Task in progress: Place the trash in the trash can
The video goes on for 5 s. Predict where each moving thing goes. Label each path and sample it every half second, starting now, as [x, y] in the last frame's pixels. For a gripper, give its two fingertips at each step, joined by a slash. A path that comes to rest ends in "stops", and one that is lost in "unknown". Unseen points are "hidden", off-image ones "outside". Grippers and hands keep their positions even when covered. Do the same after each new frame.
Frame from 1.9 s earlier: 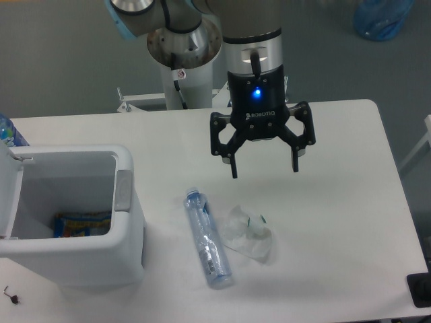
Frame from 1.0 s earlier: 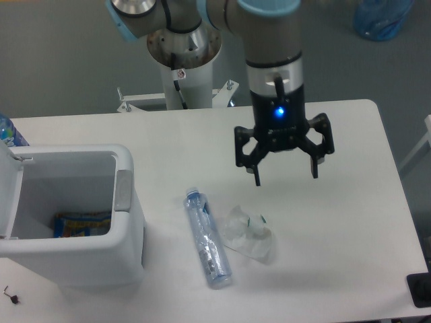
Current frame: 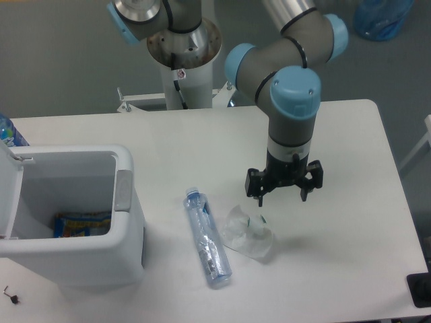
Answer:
crumpled white plastic wrapper: [248, 234] [248, 234] [248, 234] [249, 235] [248, 233] [270, 238] [206, 222] [143, 207] [79, 192] [88, 206] [98, 220]
gripper: [303, 198]/[262, 203] [280, 209]/[243, 215] [272, 214]/[236, 219] [263, 216]/[253, 218] [261, 218]/[261, 218] [287, 217]/[287, 217] [278, 210]/[278, 210] [208, 171]/[208, 171] [108, 167]/[106, 167] [88, 174]/[63, 168] [138, 171]/[79, 161]

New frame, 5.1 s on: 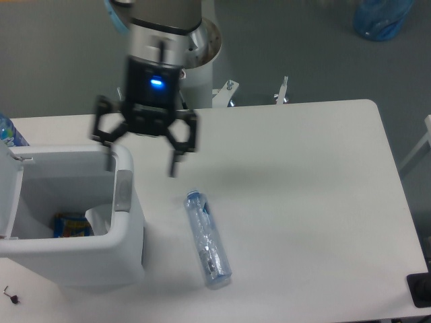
gripper: [165, 173]/[108, 166] [252, 207]/[203, 211] [266, 243]/[224, 251] [258, 256]/[219, 264] [245, 264]/[207, 272] [241, 268]/[204, 276] [238, 269]/[201, 277] [237, 271]/[202, 279] [234, 271]/[204, 277] [230, 272]/[207, 276] [229, 271]/[207, 276]

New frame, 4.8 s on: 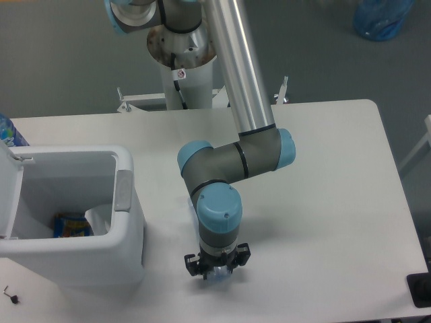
clear plastic bottle: [209, 238] [209, 237] [211, 236] [217, 237] [234, 234] [232, 205] [186, 179] [121, 174] [84, 177] [65, 181] [50, 197]
gripper: [230, 272]/[207, 276] [229, 272]/[208, 276] [228, 272]/[209, 275] [234, 272]/[214, 276] [262, 278]/[239, 281] [260, 233]/[229, 234] [210, 201]/[176, 199] [127, 205]/[92, 199] [91, 206]/[57, 198] [62, 208]/[28, 199] [34, 227]/[2, 216]

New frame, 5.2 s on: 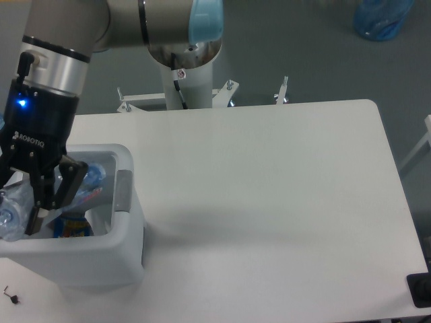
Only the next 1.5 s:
crumpled white plastic wrapper: [100, 223] [100, 223] [91, 221] [90, 221]
clear plastic bottle: [44, 202] [56, 222] [59, 207] [61, 207]
gripper: [28, 232]/outside [41, 235]/outside [88, 235]/[25, 216] [241, 215]/[178, 211]

